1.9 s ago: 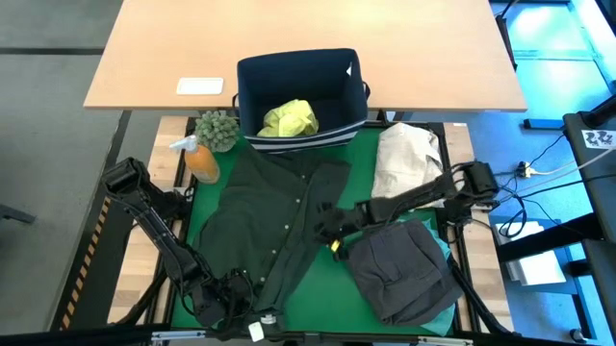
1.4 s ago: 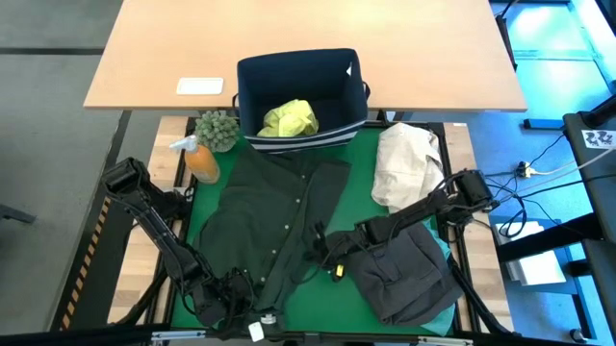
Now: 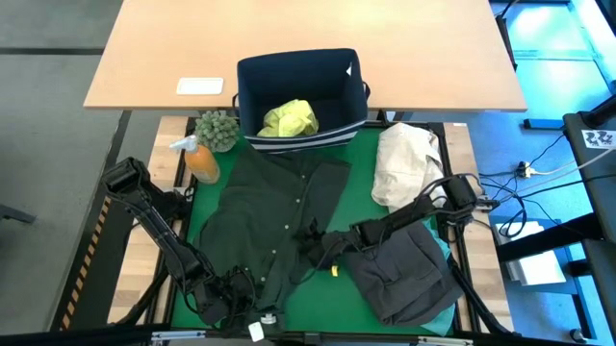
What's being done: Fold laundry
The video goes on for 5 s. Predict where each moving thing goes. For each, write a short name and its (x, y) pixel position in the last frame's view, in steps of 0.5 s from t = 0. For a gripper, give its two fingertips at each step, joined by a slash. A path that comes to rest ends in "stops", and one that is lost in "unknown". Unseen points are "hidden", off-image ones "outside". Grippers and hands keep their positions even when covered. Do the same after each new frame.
robot's left gripper: (256, 309)/(256, 309) (256, 305)/(256, 308) (243, 276)/(244, 286) (228, 269)/(231, 279) (259, 281)/(260, 292) (278, 291)/(277, 303) (276, 285)/(274, 297) (281, 271)/(276, 281) (282, 273)/(276, 282) (287, 274)/(284, 279) (286, 276)/(286, 276)
robot's right gripper: (297, 250)/(291, 237) (294, 246)/(289, 231) (293, 242)/(289, 228) (285, 228)/(282, 211) (278, 226)/(276, 212) (302, 259)/(297, 250) stops

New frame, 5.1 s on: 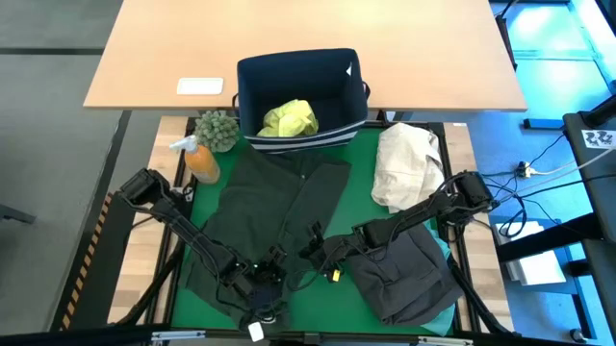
robot's left gripper: (286, 275)/(286, 275) (262, 268)/(262, 268) (243, 263)/(243, 263) (239, 264)/(239, 264) (239, 264)/(239, 264) (238, 266)/(238, 266) (238, 264)/(238, 268) (239, 257)/(240, 266) (238, 241)/(240, 250) (233, 231)/(236, 239) (231, 226)/(234, 234)
robot's right gripper: (299, 255)/(298, 253) (300, 256)/(299, 254) (300, 259)/(299, 257) (300, 271)/(299, 270) (294, 274)/(294, 274) (283, 259)/(283, 259) (280, 255)/(279, 255) (279, 256)/(279, 256) (279, 257)/(279, 256) (277, 260)/(277, 259) (270, 260)/(269, 260)

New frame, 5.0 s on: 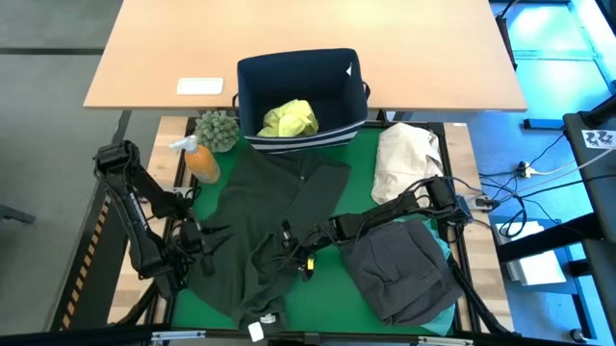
robot's left gripper: (231, 226)/(234, 234) (231, 215)/(235, 222) (247, 250)/(248, 258) (258, 273)/(256, 281) (264, 278)/(261, 287) (264, 275)/(262, 283) (261, 281)/(258, 289) (261, 287)/(258, 295) (250, 285)/(250, 286) (234, 288)/(234, 288) (227, 280)/(227, 281)
robot's right gripper: (270, 260)/(269, 260) (264, 254)/(264, 254) (266, 241)/(266, 241) (274, 236)/(274, 235) (278, 232)/(278, 231) (281, 231)/(281, 231) stops

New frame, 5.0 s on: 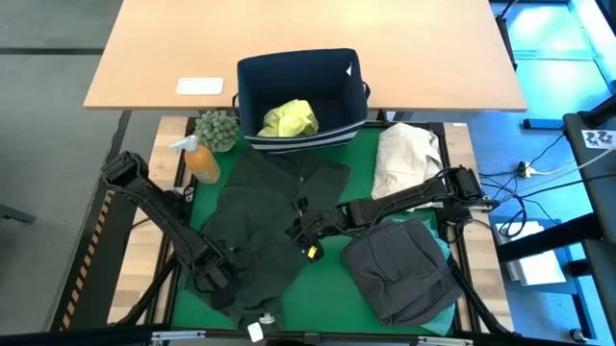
robot's left gripper: (227, 280)/(227, 281) (228, 268)/(228, 272) (234, 272)/(235, 276) (267, 255)/(267, 259) (272, 242)/(272, 246) stops
robot's right gripper: (285, 232)/(285, 232) (292, 237)/(292, 237) (299, 241)/(298, 241) (295, 241)/(295, 241) (295, 241)/(295, 240) (294, 240)/(294, 240) (281, 240)/(281, 240) (294, 238)/(294, 237) (307, 225)/(307, 225) (323, 215)/(323, 215) (327, 208)/(327, 208)

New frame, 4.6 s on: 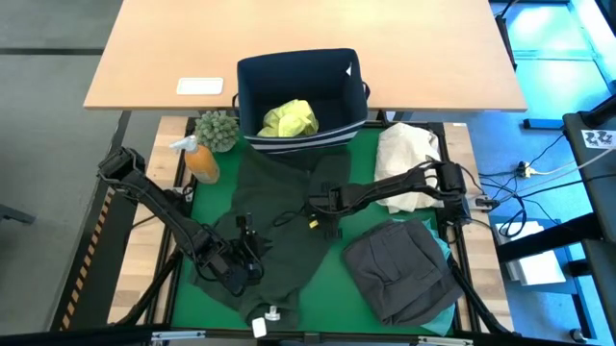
robot's left gripper: (272, 243)/(273, 247) (272, 243)/(273, 247) (272, 243)/(273, 247) (272, 243)/(273, 247) (272, 243)/(273, 247) (272, 243)/(273, 247) (272, 243)/(273, 247) (273, 243)/(273, 247) (260, 242)/(260, 246) (232, 251)/(232, 255) (208, 265)/(209, 268)

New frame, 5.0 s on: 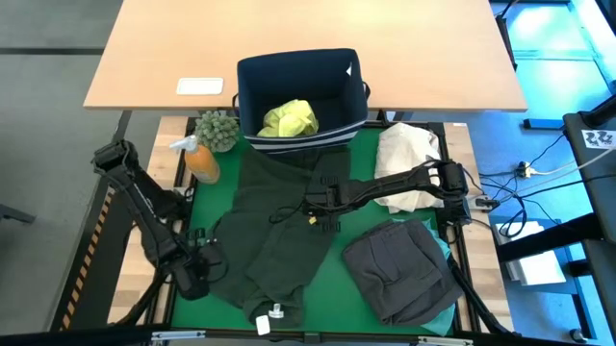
dark green buttoned shirt: (277, 228) (277, 228) (277, 228) (277, 228) (277, 228) (277, 228) (278, 228) (280, 228) (285, 227) stops
robot's left gripper: (208, 265)/(209, 268) (206, 275)/(206, 278) (202, 271)/(202, 282) (195, 268)/(194, 285) (197, 268)/(196, 282) (200, 273)/(200, 274) (213, 264)/(213, 265) (231, 261)/(231, 262) (249, 273)/(249, 273) (261, 281)/(261, 281) (271, 286)/(269, 288)
robot's right gripper: (323, 203)/(323, 203) (321, 205)/(321, 204) (321, 208)/(321, 207) (319, 209)/(319, 209) (319, 210)/(319, 209) (314, 211)/(314, 211) stops

